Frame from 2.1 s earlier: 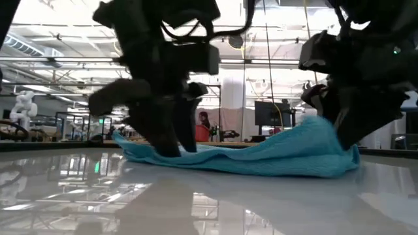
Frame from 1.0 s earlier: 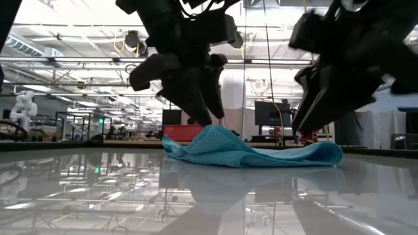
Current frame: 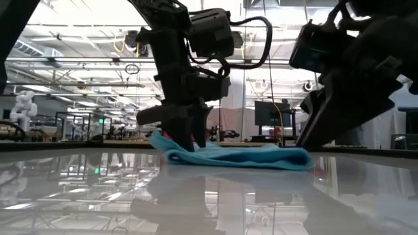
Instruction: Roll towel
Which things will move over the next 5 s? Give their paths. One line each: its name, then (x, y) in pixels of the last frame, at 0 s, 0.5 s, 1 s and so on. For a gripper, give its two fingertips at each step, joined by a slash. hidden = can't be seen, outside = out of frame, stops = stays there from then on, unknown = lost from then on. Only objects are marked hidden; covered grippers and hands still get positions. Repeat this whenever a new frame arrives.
blue towel: (232, 155) (230, 155) (229, 155) (224, 155) (228, 152) (239, 146) (249, 140) (251, 139) (257, 140) (255, 133) (251, 124)
robot's left gripper: (204, 145)/(193, 154) (191, 113)/(171, 120) (184, 132)/(162, 145) (189, 139)/(168, 152) (179, 146)/(154, 159) (187, 142)/(160, 152) (199, 124)/(181, 132) (212, 112)/(211, 122) (228, 134)/(235, 154) (208, 140)/(214, 156) (199, 153)/(199, 156)
robot's right gripper: (301, 150)/(295, 152) (325, 132)/(304, 123) (312, 166)/(294, 149) (290, 177)/(274, 158) (288, 153)/(288, 152) (282, 95)/(282, 95) (289, 112)/(289, 112) (287, 112)/(287, 112) (285, 110)/(285, 110) (283, 100)/(283, 100) (288, 73)/(288, 73)

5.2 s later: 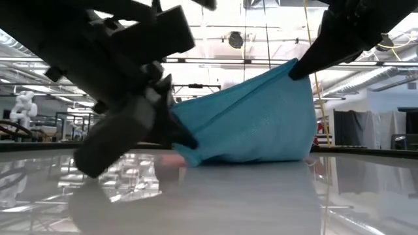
blue towel: (250, 121) (247, 120) (252, 119) (256, 118) (261, 114) (274, 114) (290, 126) (285, 146) (265, 166) (266, 170) (266, 163)
robot's left gripper: (194, 141)/(195, 147) (177, 131)/(177, 138) (181, 151)/(182, 156) (194, 156)/(194, 156) (194, 75)/(194, 75) (170, 91)/(170, 91) (162, 88)/(161, 89) (126, 137)/(124, 138) (78, 144)/(12, 163) (190, 121)/(174, 135) (211, 164)/(202, 174)
robot's right gripper: (290, 76)/(290, 76) (291, 75)/(291, 75) (297, 71)/(297, 71) (302, 69)/(302, 69) (312, 75)/(312, 75) (342, 83)/(342, 83) outside/(413, 126) (363, 42)/(332, 57) (271, 129)/(260, 125) (266, 176)/(258, 168) (263, 185)/(258, 177)

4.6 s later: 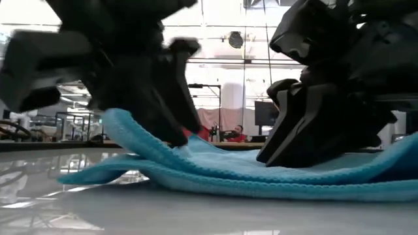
blue towel: (268, 170) (265, 162) (252, 157) (238, 157) (238, 157) (238, 157) (238, 158) (242, 157) (250, 156) (258, 154) (261, 153)
robot's left gripper: (201, 128)/(187, 141) (212, 162)/(203, 172) (208, 132)/(201, 141) (190, 121)/(172, 130) (186, 134)/(146, 156) (171, 158)/(134, 181) (162, 166)/(161, 167) (157, 145)/(156, 145) (169, 127)/(169, 127) (166, 144)/(166, 144) (164, 171)/(164, 171)
robot's right gripper: (268, 180)/(261, 172) (265, 185)/(260, 177) (279, 132)/(274, 128) (353, 132)/(316, 116) (325, 179)/(296, 150) (308, 173)/(307, 172) (308, 172)/(308, 172) (323, 132)/(323, 132) (342, 128)/(342, 128) (343, 157)/(343, 157) (351, 175)/(350, 175)

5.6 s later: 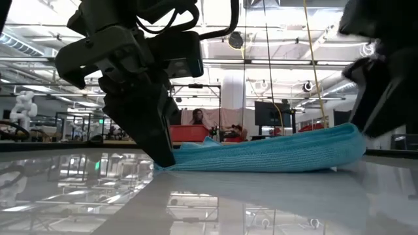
blue towel: (265, 153) (265, 153) (265, 153) (255, 151) (248, 150) (247, 151) (247, 153) (248, 154) (254, 154) (262, 154) (271, 156)
robot's left gripper: (165, 172)/(163, 172) (166, 172)/(164, 172) (166, 172)/(164, 172) (163, 164)/(161, 163) (178, 106)/(176, 104) (165, 86)/(161, 86) (176, 89)/(137, 115) (186, 136)/(170, 149) (196, 130)/(196, 131) (205, 139)/(204, 139) (190, 172)/(190, 172)
robot's right gripper: (367, 140)/(352, 137) outside/(380, 123) (362, 155)/(336, 136) (351, 175)/(331, 162) (350, 176)/(348, 175) (359, 184)/(358, 184) (360, 185)/(360, 185) (359, 184)/(359, 184) (361, 184)/(361, 184) (370, 188)/(369, 188) (378, 142)/(356, 135)

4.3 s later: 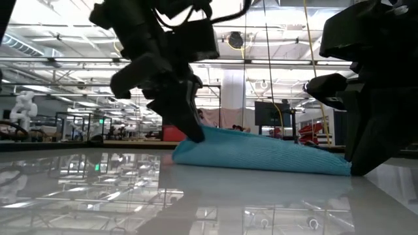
blue towel: (258, 152) (269, 158) (272, 155) (264, 155) (245, 155) (230, 153) (230, 153) (229, 153) (226, 148) (222, 147) (223, 154)
robot's left gripper: (203, 136)/(203, 136) (193, 164)/(193, 165) (189, 173)/(189, 173) (186, 175)/(186, 175) (172, 155)/(171, 155) (178, 133)/(172, 135) (174, 149)/(168, 147) (173, 155)/(170, 153) (177, 133)/(176, 133) (164, 133)/(163, 132) (154, 163)/(153, 163)
robot's right gripper: (366, 186)/(365, 186) (379, 174)/(370, 171) (369, 139)/(337, 122) (343, 172)/(319, 151) (314, 168)/(305, 159) (312, 168)/(312, 167) (313, 169)/(313, 168) (314, 169)/(314, 169) (315, 170)/(315, 170) (314, 172)/(313, 172) (315, 174)/(315, 174)

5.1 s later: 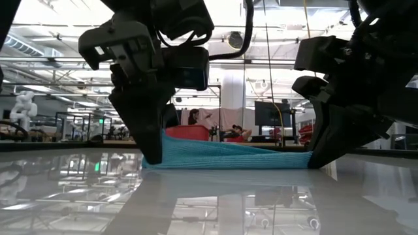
blue towel: (223, 155) (228, 154) (225, 149) (226, 151) (234, 157) (236, 156) (238, 155) (234, 154) (229, 154) (233, 153) (236, 152)
robot's left gripper: (154, 164)/(154, 164) (154, 170)/(149, 167) (142, 120)/(125, 114) (197, 131)/(176, 143) (170, 162)/(156, 168) (163, 162)/(162, 163) (162, 161)/(161, 162) (158, 160)/(156, 161) (149, 159)/(137, 166) (146, 155)/(133, 161) (151, 158)/(146, 161)
robot's right gripper: (315, 174)/(315, 174) (326, 174)/(326, 174) (323, 175)/(322, 175) (320, 175)/(320, 175) (318, 174)/(318, 174) (320, 158)/(317, 157) (265, 104)/(261, 102) (234, 152)/(234, 150) (247, 163)/(247, 163) (251, 166)/(251, 166) (252, 165)/(252, 165)

